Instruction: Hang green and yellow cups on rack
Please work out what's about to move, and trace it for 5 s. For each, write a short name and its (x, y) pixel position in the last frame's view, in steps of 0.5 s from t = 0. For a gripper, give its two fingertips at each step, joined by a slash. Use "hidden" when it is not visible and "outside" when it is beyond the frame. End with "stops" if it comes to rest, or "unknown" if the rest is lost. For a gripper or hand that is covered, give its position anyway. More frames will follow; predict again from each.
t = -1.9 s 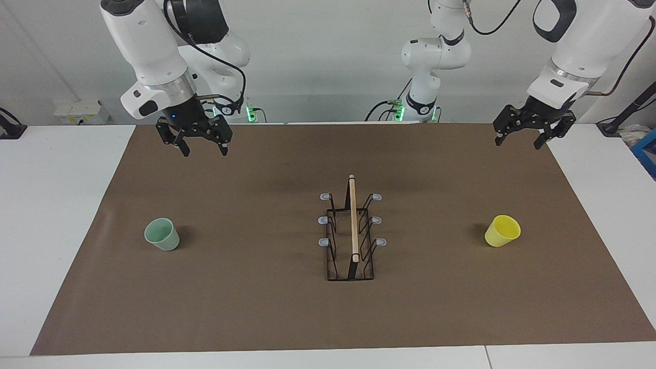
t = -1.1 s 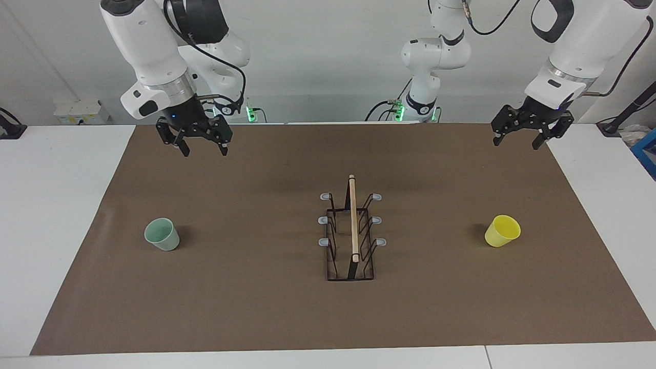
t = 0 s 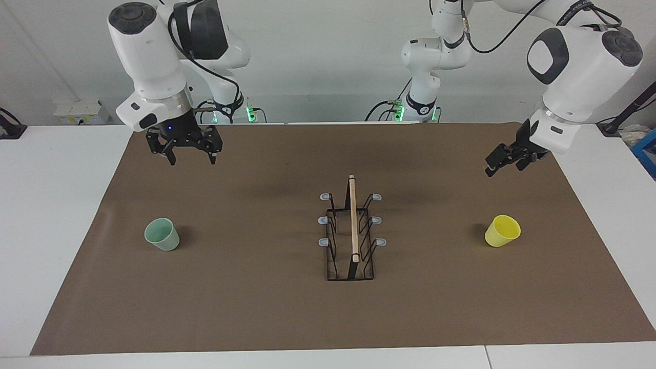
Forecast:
robot's left gripper: (492, 174)/(519, 168) (514, 195)/(533, 183) (538, 221)/(544, 201) (552, 243)/(551, 220) (555, 255)/(544, 230) (536, 251)/(521, 226) (525, 246)/(506, 221) (512, 251)/(492, 228) (510, 254)/(488, 231) (503, 256)/(486, 239) (500, 254)/(485, 237)
robot's right gripper: (174, 164)/(211, 163) (163, 184)/(198, 174) (158, 192)/(181, 172) (176, 206)/(183, 182) (181, 219)/(185, 195) (190, 232)/(193, 209) (185, 236)/(186, 214) (181, 242)/(179, 221) (169, 246)/(166, 225) (163, 249)/(160, 228) (158, 251)/(155, 231)

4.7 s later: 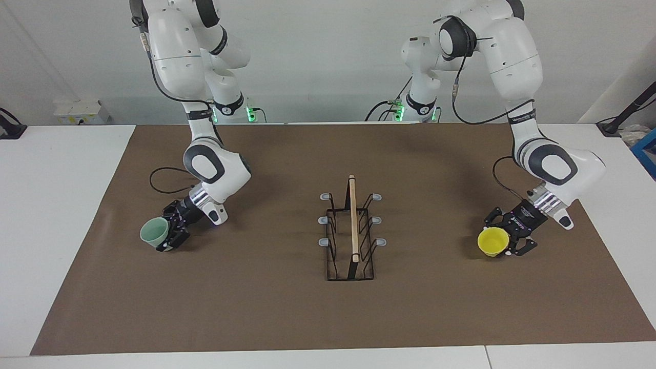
green cup: (157, 234) (157, 233) (159, 231) (168, 222) (187, 209) (217, 192) (247, 183) (267, 169) (259, 159) (253, 146) (256, 145)
yellow cup: (494, 241) (501, 233) (508, 225) (512, 217) (498, 210) (469, 207) (424, 209) (396, 199) (377, 192) (373, 201) (373, 205)
robot's left gripper: (499, 257)/(483, 240) (508, 251)/(493, 233) (514, 242)/(503, 225) (521, 234)/(516, 217) (507, 224)/(509, 207) (467, 218)/(480, 204) (417, 219)/(436, 212) (387, 208)/(407, 203) (367, 200)/(387, 197) (362, 195)/(389, 192) (374, 203)/(401, 198)
robot's right gripper: (159, 250)/(156, 229) (157, 250)/(154, 234) (158, 247)/(158, 233) (165, 240)/(170, 226) (181, 230)/(190, 216) (214, 209)/(225, 196) (242, 198)/(256, 184) (268, 186)/(281, 170) (265, 180)/(276, 160) (257, 159)/(266, 138) (265, 152)/(273, 133)

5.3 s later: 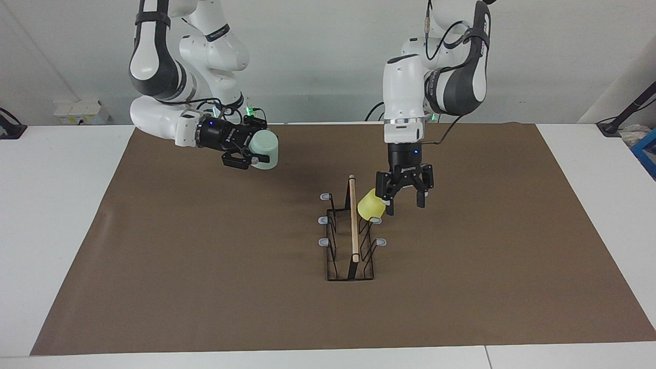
green cup: (263, 150) (307, 151) (315, 164) (323, 180) (326, 189) (327, 194) (327, 200) stops
robot's left gripper: (391, 214)/(419, 207) (427, 219)/(457, 212) (448, 195)/(482, 193) (477, 168)/(512, 170) (491, 148)/(527, 153) (501, 145)/(536, 148) stops
robot's right gripper: (271, 159)/(279, 140) (314, 160)/(324, 141) (321, 177)/(331, 159) (329, 187)/(339, 170) (331, 200)/(341, 183) (332, 204)/(341, 187) (331, 206)/(341, 187) (329, 207)/(342, 182) (324, 189)/(339, 162) (285, 192)/(294, 166) (262, 182)/(264, 155)

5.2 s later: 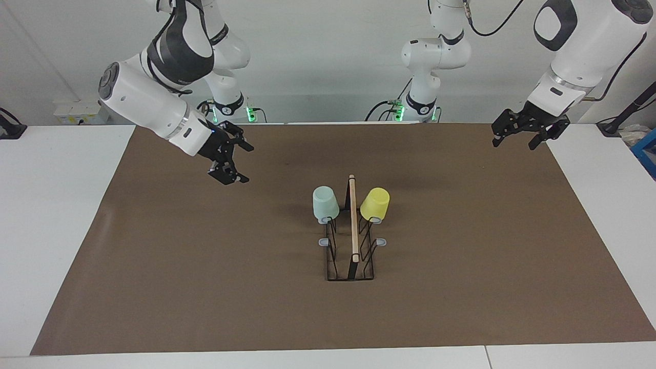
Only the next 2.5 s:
robot's right gripper: (247, 180)/(252, 152) (196, 190)/(217, 163) (169, 202)/(198, 181) (162, 184)/(197, 170) (153, 161)/(190, 154) (156, 157)/(192, 155)

